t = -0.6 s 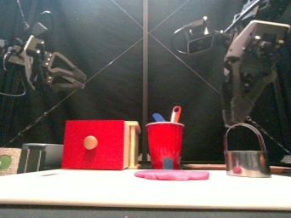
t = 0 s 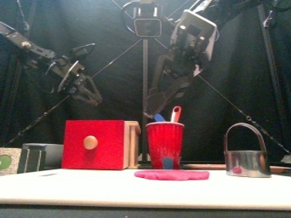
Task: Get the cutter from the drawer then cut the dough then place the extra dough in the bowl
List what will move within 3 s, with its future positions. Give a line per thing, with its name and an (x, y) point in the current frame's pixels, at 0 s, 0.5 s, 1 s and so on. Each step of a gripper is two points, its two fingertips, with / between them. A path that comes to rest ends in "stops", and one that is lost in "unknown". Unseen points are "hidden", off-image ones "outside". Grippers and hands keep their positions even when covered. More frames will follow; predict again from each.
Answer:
left gripper: (96, 106)/(101, 101) (110, 125)/(115, 121) (112, 128)/(117, 125) (114, 131)/(118, 127) stops
right gripper: (149, 117)/(145, 114) (103, 135)/(99, 132) (86, 138)/(82, 135) (75, 142)/(73, 139) (83, 148)/(81, 145) (86, 150)/(84, 147) (91, 151)/(89, 148)

